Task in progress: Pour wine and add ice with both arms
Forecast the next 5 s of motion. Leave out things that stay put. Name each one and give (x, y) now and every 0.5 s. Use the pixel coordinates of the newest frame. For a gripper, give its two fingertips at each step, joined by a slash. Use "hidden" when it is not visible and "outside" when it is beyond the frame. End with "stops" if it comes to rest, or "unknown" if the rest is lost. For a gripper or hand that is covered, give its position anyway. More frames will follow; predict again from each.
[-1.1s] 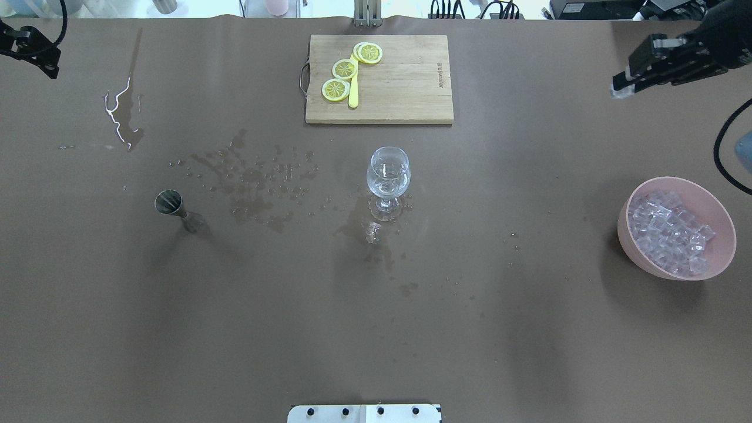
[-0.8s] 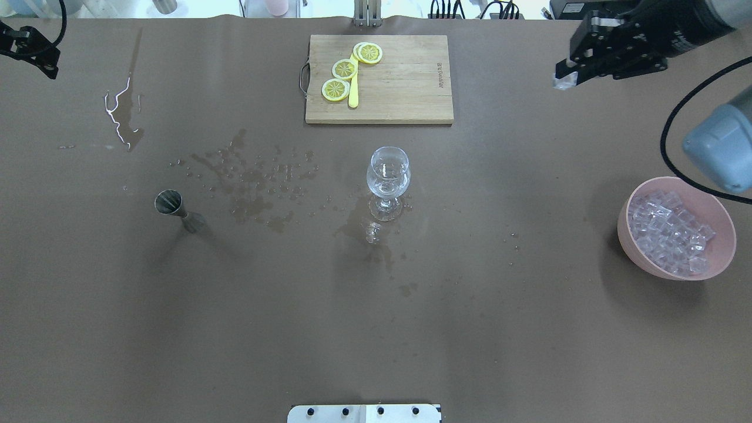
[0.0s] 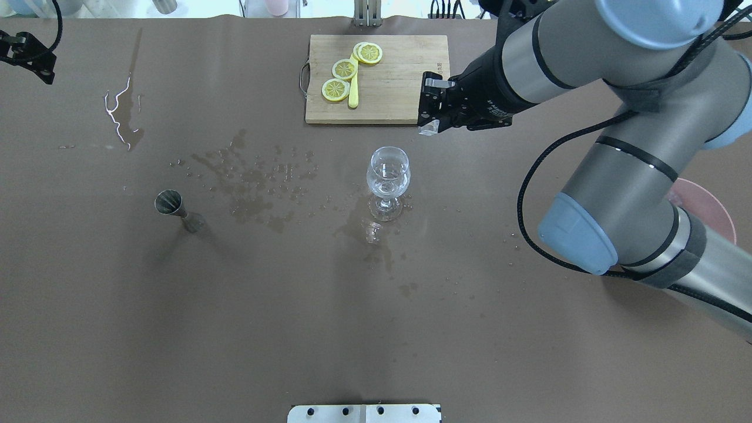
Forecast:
clear ice cube: (429, 127) (402, 146) (388, 154) (388, 164) (389, 177) stops
robot's left gripper: outside/(48, 79) outside/(45, 78) outside/(45, 78) outside/(44, 78) outside/(29, 70) outside outside outside outside outside outside
robot's right gripper: (420, 121)/(435, 126) (394, 142)/(408, 145) (382, 149)/(396, 152) (373, 146)/(401, 151) (411, 133)/(462, 140) (540, 131)/(592, 128) (701, 136)/(750, 126) outside outside outside outside

